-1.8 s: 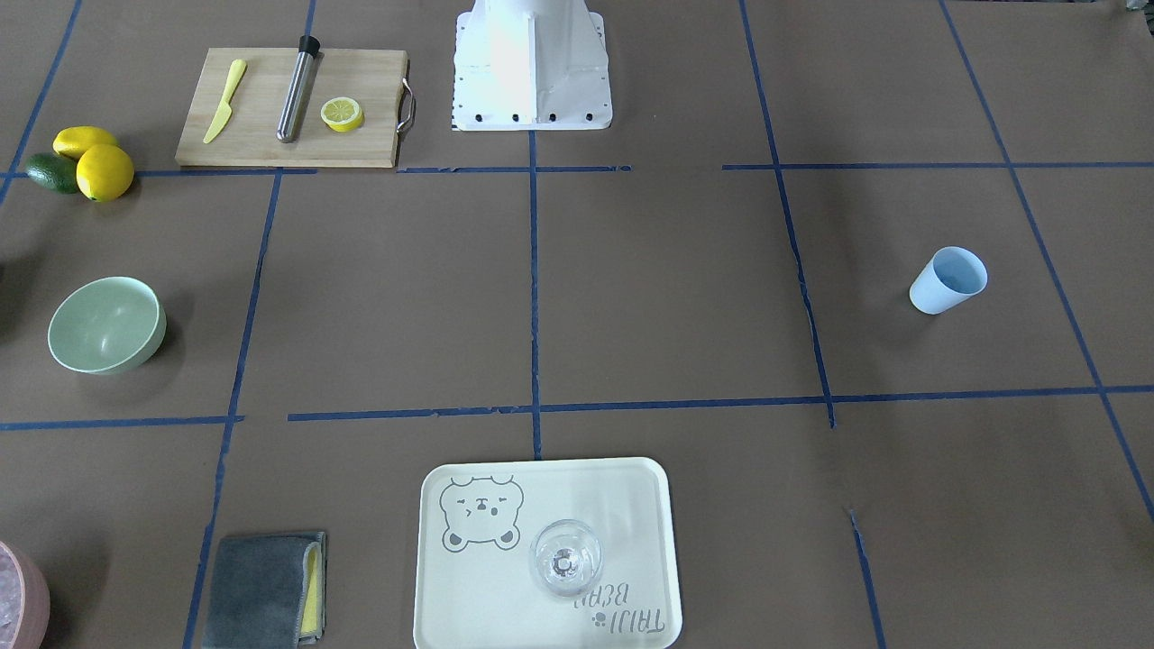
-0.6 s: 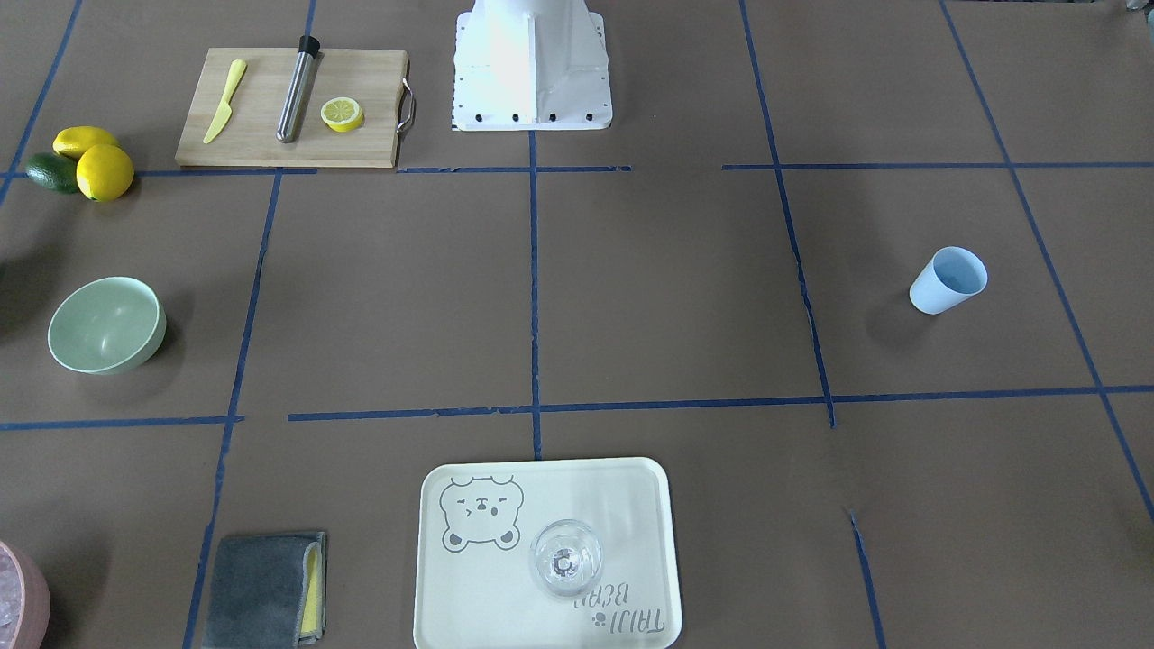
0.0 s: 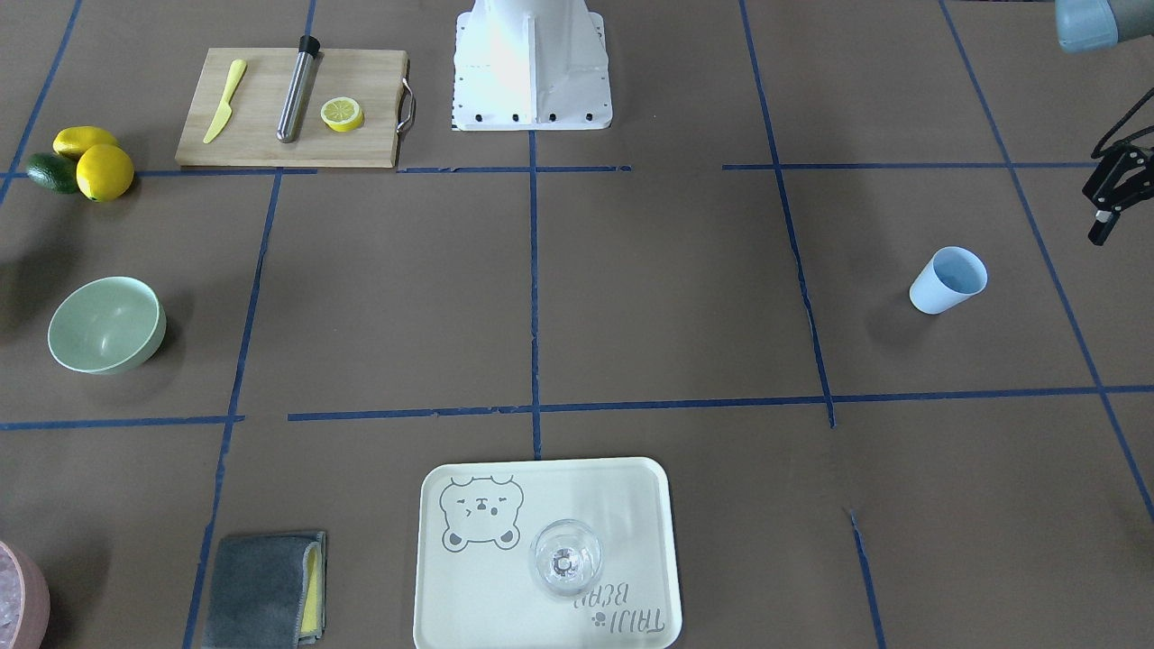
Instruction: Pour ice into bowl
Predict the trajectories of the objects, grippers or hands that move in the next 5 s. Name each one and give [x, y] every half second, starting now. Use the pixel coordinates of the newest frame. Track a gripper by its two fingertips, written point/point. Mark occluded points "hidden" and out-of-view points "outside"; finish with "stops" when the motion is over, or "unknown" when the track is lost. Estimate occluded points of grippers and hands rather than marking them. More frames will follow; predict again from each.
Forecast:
light green bowl: [106, 324] [106, 324] [107, 324] [112, 320] [118, 314] [156, 302] [307, 289] [394, 268] [465, 244] [519, 227] [523, 224]
robot's left gripper: outside/[1100, 244] outside/[1091, 198] outside/[1093, 191] outside/[1089, 192] [1151, 202]/[1062, 196] [1095, 197]/[1017, 195] [1051, 188]/[983, 189] [981, 202]/[924, 207] [967, 232]/[911, 239] [968, 254]/[912, 263] [958, 270]/[902, 279]
robot's right gripper: outside [67, 323]/[6, 331] [104, 326]/[44, 333] [91, 331]/[71, 333] [90, 322]/[87, 322] [119, 317]/[116, 318] [264, 299]/[262, 299] [381, 276]/[378, 275] [454, 240]/[451, 240] [478, 231]/[475, 230] [484, 227]/[480, 227]

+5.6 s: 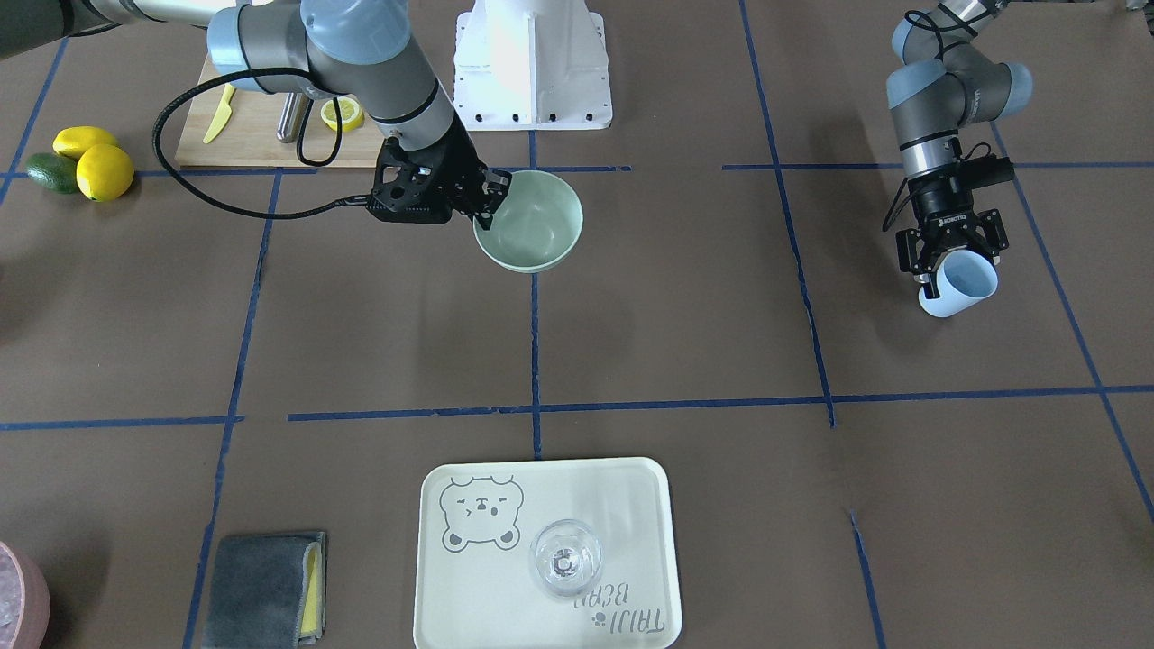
light green bowl: [528, 222] [557, 229] [585, 236] [610, 247] [632, 263] stops
light blue cup: [957, 283] [981, 279] [1004, 274] [1015, 272] [1012, 272] [954, 261] [880, 247] [806, 233] [766, 232] [727, 231] [696, 231]
robot's left gripper: [991, 284]/[935, 297] [984, 298]/[932, 311] [1036, 299]/[981, 306] [1043, 296]/[985, 302] [1043, 297]/[982, 304] [1004, 288]/[942, 292] [919, 277]/[860, 282] [841, 261]/[785, 265] [768, 242]/[714, 242] [724, 252]/[676, 258] [722, 247]/[685, 261]
robot's right gripper: [487, 226]/[484, 226] [487, 225]/[484, 225] [517, 228]/[514, 228] [584, 259]/[581, 258] [603, 267]/[591, 267] [627, 265]/[567, 265] [543, 252]/[478, 251] [458, 249]/[392, 252] [427, 248]/[361, 252] [410, 251]/[345, 256] [404, 252]/[340, 258]

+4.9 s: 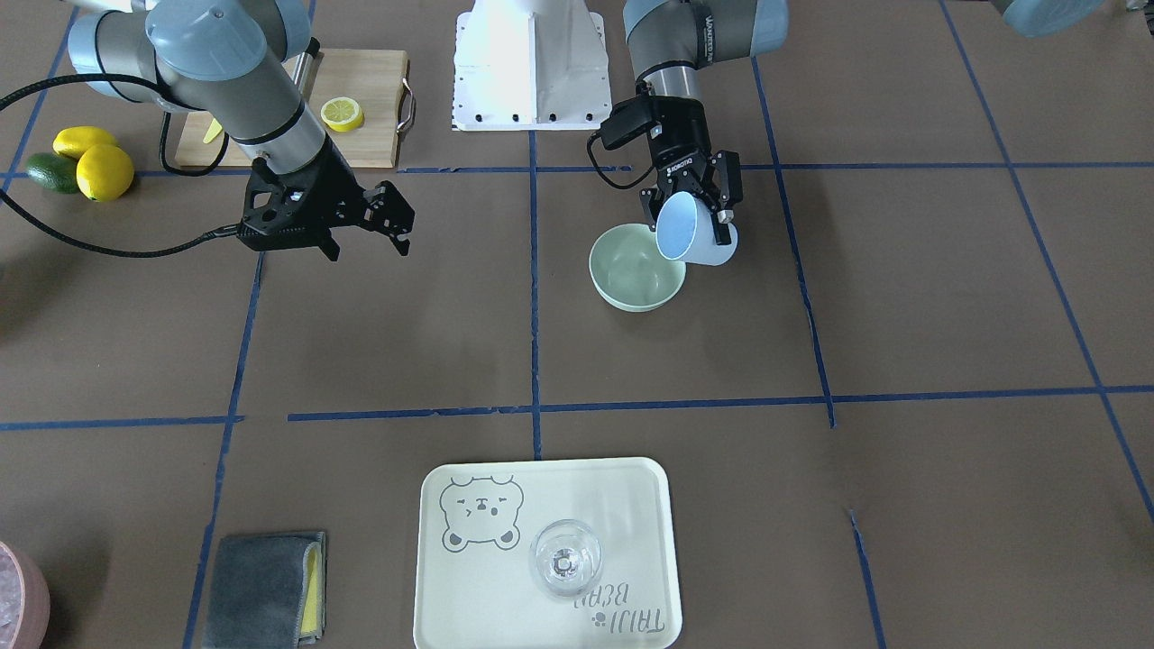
light blue cup: [694, 231] [704, 235] [713, 239] [722, 243] [722, 243] [724, 236] [729, 225] [763, 199] [794, 201] [825, 216] [858, 231]
robot's left gripper: [721, 248]/[682, 261] [722, 246]/[700, 265] [725, 254]/[715, 272] [725, 253]/[727, 270] [722, 252]/[729, 267] [721, 249]/[729, 264] [737, 223]/[734, 240] [767, 212]/[738, 225] [814, 219]/[766, 222] [835, 240]/[784, 234] [900, 269]/[849, 268]
robot's right gripper: [404, 252]/[340, 258] [405, 253]/[341, 259] [403, 255]/[339, 261] [404, 255]/[339, 261] [404, 255]/[339, 261] [404, 255]/[339, 261] [407, 255]/[343, 261] [411, 254]/[347, 260] [419, 252]/[354, 258] [434, 250]/[369, 256] [491, 254]/[427, 258]

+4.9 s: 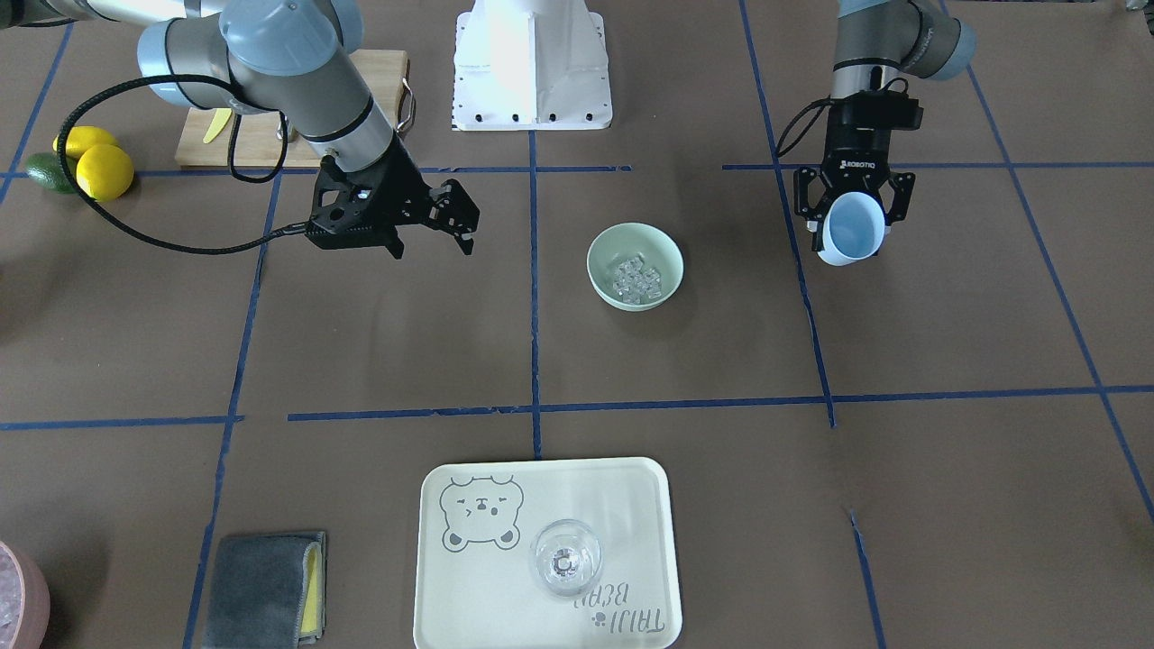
light green bowl: [635, 267] [635, 267] [635, 267] [635, 267] [635, 269] [635, 270] [657, 270] [654, 270] [600, 270] [524, 270] [447, 270]
light blue cup: [851, 229] [902, 246] [952, 263] [981, 273] [985, 274] [990, 276] [991, 276] [1001, 278] [994, 279] [980, 278] [965, 278]
clear ice cubes: [635, 279] [635, 279] [635, 279] [636, 280] [639, 280] [642, 281] [655, 283] [650, 283] [598, 283] [524, 283] [451, 283]
robot's left gripper: [886, 263]/[835, 262] [966, 286]/[915, 290] [995, 291]/[947, 298] [1000, 294]/[955, 302] [1006, 296]/[963, 305] [1009, 294]/[965, 303] [1009, 295]/[966, 304] [1025, 297]/[984, 308] [1007, 294]/[968, 305] [990, 292]/[951, 302] [994, 285]/[943, 298]
robot's right gripper: [482, 253]/[418, 257] [548, 260]/[485, 262] [608, 259]/[547, 260] [609, 267]/[557, 267] [599, 271]/[575, 271] [595, 278]/[592, 278] [615, 276]/[613, 276] [601, 275]/[598, 275] [511, 275]/[508, 275] [432, 273]/[429, 274] [394, 275]/[390, 276]

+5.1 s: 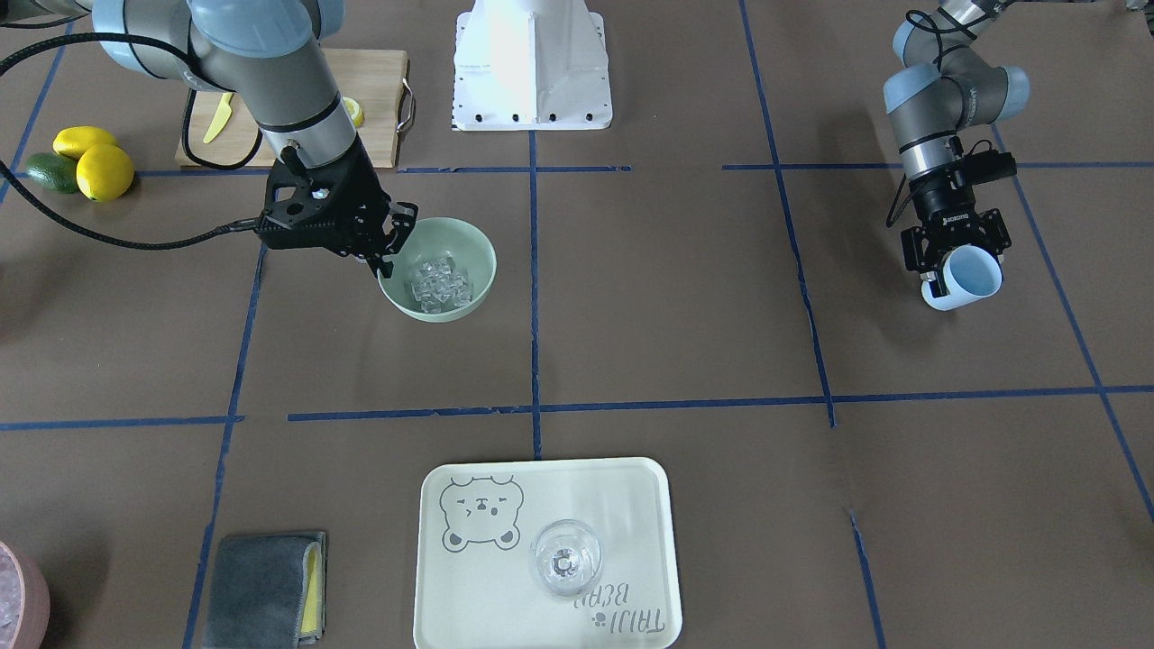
light green bowl: [436, 270] [382, 268] [327, 266] [265, 269] [194, 277] [123, 285] [97, 288] stops
clear ice cubes: [440, 283] [387, 280] [335, 277] [275, 279] [208, 285] [141, 292] [117, 294] stops
robot's left gripper: [996, 283]/[943, 297] [1009, 273]/[953, 286] [1018, 253]/[954, 265] [1062, 249]/[985, 263] [1067, 267]/[986, 276] [1068, 273]/[986, 279] [1141, 294]/[1045, 295] outside/[1125, 303] outside outside outside
robot's right gripper: [388, 275]/[385, 275] [345, 274]/[342, 275] [298, 270]/[295, 270] [198, 275]/[195, 275] [71, 292]/[67, 293] [54, 289]/[16, 293] outside outside outside outside outside

